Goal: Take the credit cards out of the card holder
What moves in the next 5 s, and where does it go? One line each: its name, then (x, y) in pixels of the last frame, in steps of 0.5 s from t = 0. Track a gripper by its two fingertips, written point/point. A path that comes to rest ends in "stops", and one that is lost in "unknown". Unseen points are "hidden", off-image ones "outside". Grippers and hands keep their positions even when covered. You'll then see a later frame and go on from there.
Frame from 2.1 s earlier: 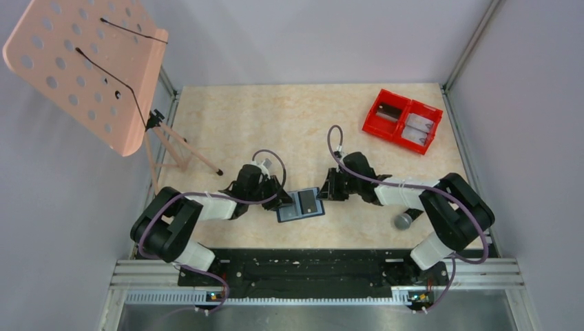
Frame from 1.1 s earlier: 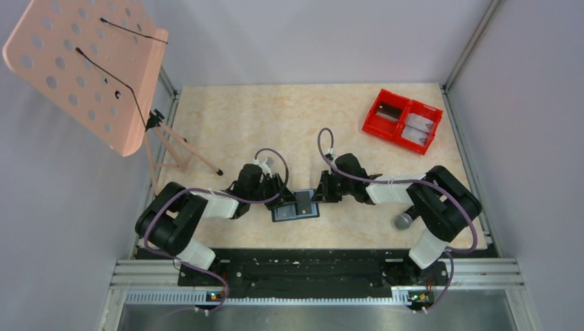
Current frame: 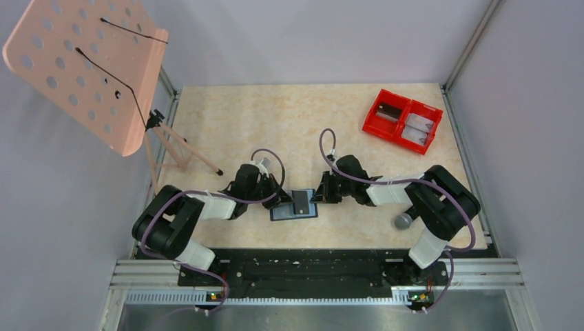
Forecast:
black credit card: (300, 202) (296, 202) (294, 203) (293, 204) (288, 202) (281, 199) (286, 194) (292, 200) (291, 202) (309, 169) (372, 129)
robot's left gripper: (294, 200)/(294, 200) (286, 199)/(286, 199) (287, 201)/(287, 201) (287, 201)/(287, 201) (281, 200)/(281, 200) (272, 192)/(272, 192) (280, 191)/(280, 191) (286, 196)/(286, 196) (286, 196)/(286, 196) (275, 186)/(289, 182) (263, 185)/(281, 182)
robot's right gripper: (311, 200)/(311, 200) (314, 199)/(314, 199) (311, 195)/(312, 195) (298, 198)/(298, 198) (299, 200)/(299, 200) (303, 197)/(303, 197) (299, 183)/(302, 180) (294, 187)/(295, 183) (296, 192)/(296, 192) (310, 167)/(310, 167) (379, 127)/(379, 127)

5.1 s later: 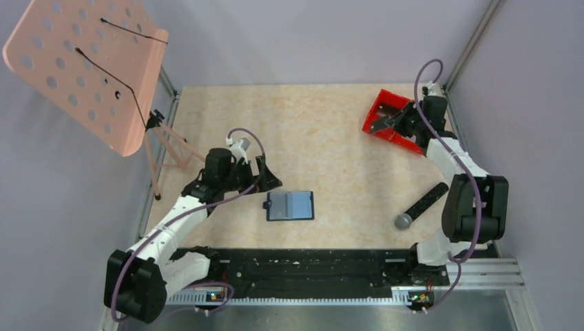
black credit card: (381, 123) (388, 110) stops
robot's left gripper: (263, 186)/(281, 183) (262, 185)/(280, 183) (262, 185)/(280, 183) (262, 185)/(280, 183) (262, 185)/(280, 183) (261, 185)/(280, 183) (261, 186)/(279, 183) (256, 187)/(276, 183) (263, 200)/(279, 194) (284, 210)/(296, 206) (264, 191)/(282, 185)
robot's right gripper: (385, 122)/(385, 122) (394, 107)/(394, 107) (397, 105)/(397, 105) (397, 104)/(397, 104) (397, 103)/(397, 103) (397, 102)/(398, 105) (399, 101)/(402, 105) (402, 99)/(405, 104) (376, 111)/(382, 116) (336, 155)/(345, 157) (307, 183)/(319, 181)

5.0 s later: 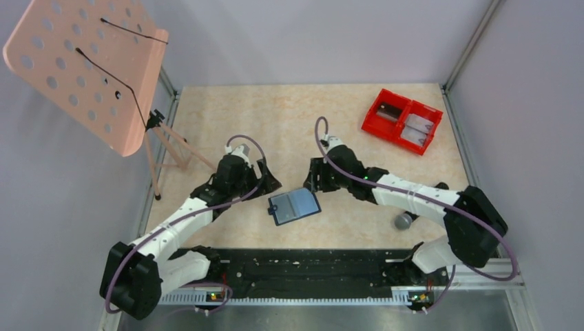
blue card holder: (295, 206) (295, 206) (295, 206) (297, 206) (296, 205) (295, 204) (296, 205) (300, 204) (302, 202) (310, 198) (312, 198)
black credit card: (284, 208) (284, 208) (285, 208) (286, 208) (285, 208) (285, 208) (285, 208) (290, 207) (293, 207) (302, 205) (305, 205)
robot's left gripper: (261, 191)/(280, 185) (242, 198)/(263, 191) (240, 201)/(260, 193) (246, 205)/(266, 197) (248, 205)/(267, 198) (249, 205)/(268, 198) (259, 207)/(272, 202) (269, 209)/(283, 203) (278, 206)/(278, 206) (278, 204)/(281, 202) (281, 208)/(291, 203)
robot's right gripper: (304, 184)/(317, 183) (281, 204)/(295, 198) (280, 213)/(294, 205) (281, 211)/(295, 204) (280, 213)/(295, 204) (283, 209)/(292, 204) (292, 206)/(295, 205) (297, 204)/(299, 204) (296, 204)/(303, 204) (310, 197)/(319, 196) (322, 190)/(332, 189)

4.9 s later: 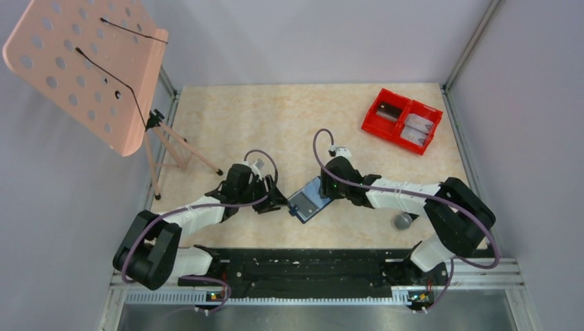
robot's left gripper: (280, 207)/(290, 203) (287, 209)/(296, 204) (292, 208)/(292, 208) (291, 208)/(291, 208) (291, 207)/(291, 207) (291, 206)/(291, 206) (289, 205)/(289, 205) (285, 208)/(287, 207) (281, 207)/(288, 204) (281, 207)/(288, 204) (284, 196)/(290, 194)
robot's right gripper: (320, 190)/(331, 190) (312, 184)/(320, 183) (296, 208)/(308, 201) (297, 211)/(309, 200) (301, 215)/(313, 204) (303, 210)/(312, 203) (302, 209)/(312, 203) (302, 211)/(315, 201) (303, 208)/(312, 202) (302, 202)/(310, 199) (303, 200)/(310, 198)

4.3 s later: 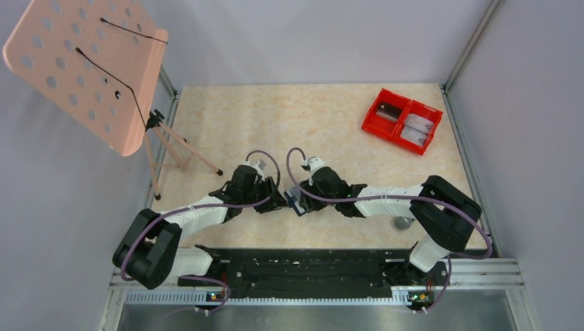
black credit card: (302, 197) (303, 194) (304, 192) (305, 192) (311, 193) (316, 191) (318, 190) (315, 193) (314, 195) (313, 195) (309, 196)
robot's left gripper: (281, 207)/(288, 204) (282, 205)/(288, 202) (290, 186)/(291, 185) (294, 190)/(295, 189) (304, 186)/(305, 185) (307, 187)/(308, 186) (303, 188)/(306, 187) (301, 196)/(306, 195) (302, 196)/(307, 194) (306, 195)/(306, 195) (301, 196)/(301, 196)
robot's right gripper: (301, 203)/(309, 199) (303, 200)/(310, 198) (303, 200)/(310, 199) (303, 202)/(311, 200) (308, 195)/(319, 193) (314, 183)/(327, 180) (318, 188)/(329, 187) (320, 190)/(325, 189) stops

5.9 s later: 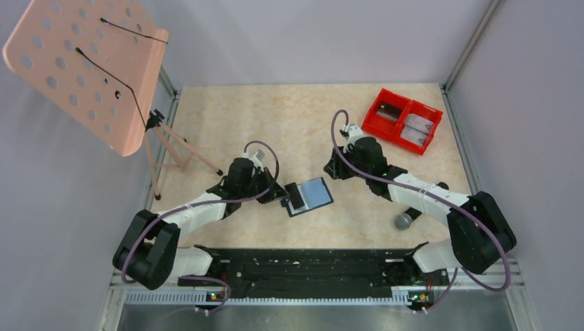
black credit card: (295, 196) (295, 180) (295, 175) (298, 170) (304, 165) (307, 171) (308, 185) (308, 189) (308, 190) (294, 177) (283, 165)
robot's left gripper: (288, 194)/(288, 194) (288, 178)/(288, 178) (286, 173)/(286, 173) (289, 172)/(289, 172) (282, 180)/(290, 172) (275, 178)/(285, 178) (290, 178)/(297, 189) (296, 182)/(300, 192) (298, 191)/(298, 191) (288, 167)/(288, 167) (272, 150)/(272, 150)
robot's right gripper: (325, 168)/(332, 166) (313, 182)/(317, 173) (307, 187)/(310, 177) (304, 179)/(305, 179) (307, 169)/(307, 168) (311, 173)/(311, 173) (306, 187)/(306, 187) (304, 194)/(304, 194) (302, 194)/(302, 194) (305, 182)/(312, 171) (314, 172)/(320, 168)

